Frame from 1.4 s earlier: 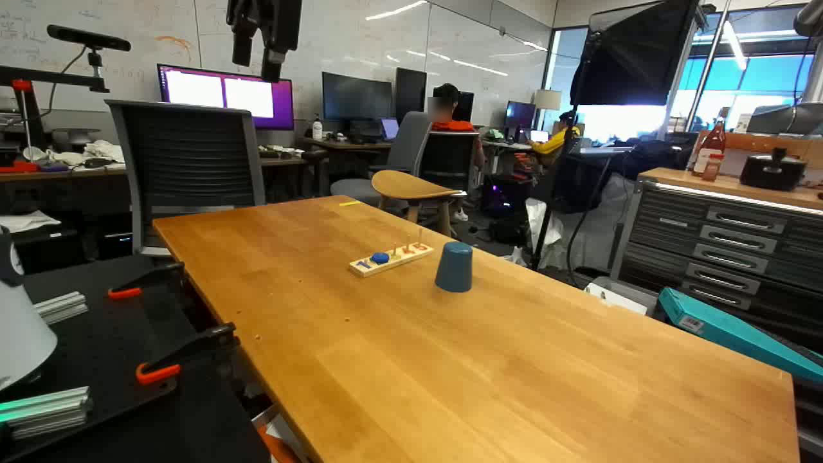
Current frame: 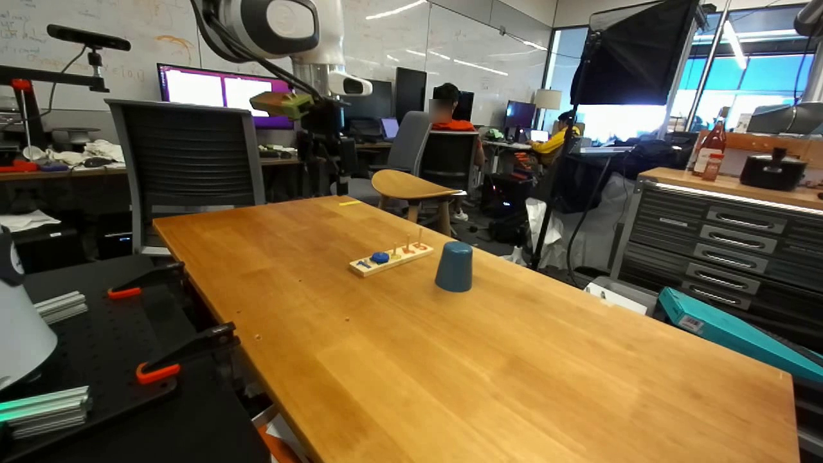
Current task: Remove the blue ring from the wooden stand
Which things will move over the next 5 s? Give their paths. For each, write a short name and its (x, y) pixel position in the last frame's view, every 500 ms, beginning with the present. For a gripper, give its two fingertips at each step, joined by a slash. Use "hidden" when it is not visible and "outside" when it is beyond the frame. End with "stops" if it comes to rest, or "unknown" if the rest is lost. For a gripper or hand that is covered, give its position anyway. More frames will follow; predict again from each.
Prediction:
gripper: (342, 195)/(315, 186) (373, 225)/(349, 215) (398, 233)/(374, 223) (400, 251)/(376, 240) (393, 261)/(372, 251) (388, 261)/(378, 256) (388, 253)/(385, 252) (384, 241)/(382, 240) (385, 250)/(383, 249) (390, 253)/(376, 247) (394, 254)/(371, 243)

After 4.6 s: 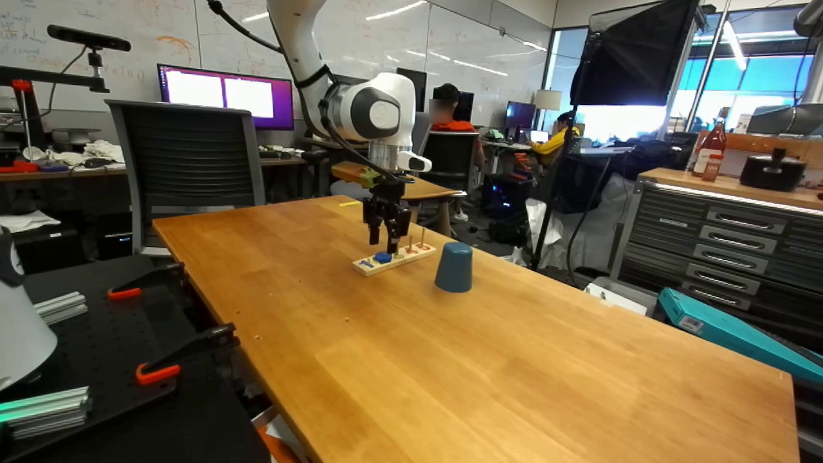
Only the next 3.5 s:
blue ring: (382, 257) (382, 257) (382, 257) (385, 253) (388, 250) (407, 237) (416, 255) (413, 269)
gripper: (391, 253)/(375, 245) (394, 256)/(371, 244) (391, 263)/(372, 253) (391, 263)/(380, 258) (393, 254)/(382, 249) (415, 238)/(403, 233) (421, 264)/(407, 257) (424, 250)/(399, 239)

